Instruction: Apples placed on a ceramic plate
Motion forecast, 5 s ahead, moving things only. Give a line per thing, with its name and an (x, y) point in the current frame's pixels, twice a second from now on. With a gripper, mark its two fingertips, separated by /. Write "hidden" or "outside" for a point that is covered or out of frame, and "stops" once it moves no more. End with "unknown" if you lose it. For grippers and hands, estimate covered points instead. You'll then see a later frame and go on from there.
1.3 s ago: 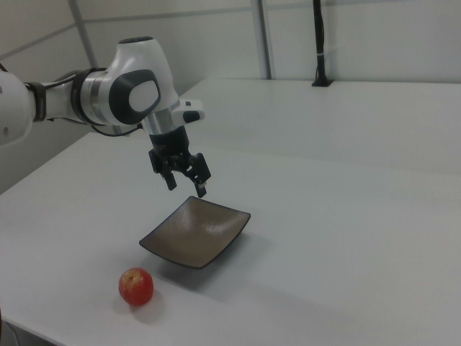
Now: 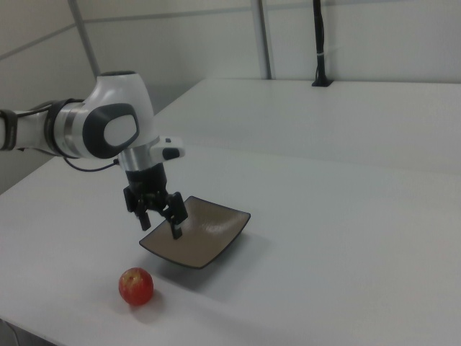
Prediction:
red apple: (136, 287) (136, 287) (136, 287) (135, 287) (137, 281) (139, 273) (154, 255) (171, 235) (189, 215) (199, 222) (208, 230)
gripper: (178, 237)/(150, 230) (155, 270)/(125, 264) (148, 282)/(118, 277) (144, 288)/(122, 285) (145, 287)/(123, 283) (147, 277)/(125, 274) (151, 245)/(129, 243) (176, 215)/(155, 211) (197, 215)/(177, 210) (202, 221)/(175, 216) (203, 215)/(175, 210)

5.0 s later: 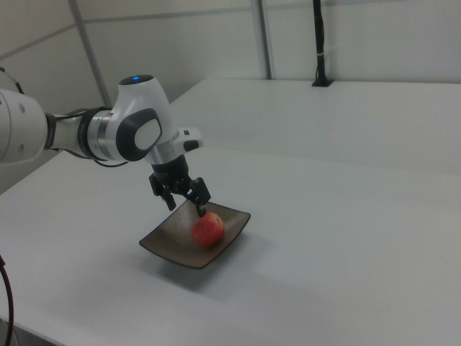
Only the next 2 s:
gripper: (203, 216)/(175, 210) (198, 202)/(171, 196) (206, 188)/(181, 177) (202, 183)/(175, 175) (195, 186)/(167, 179)

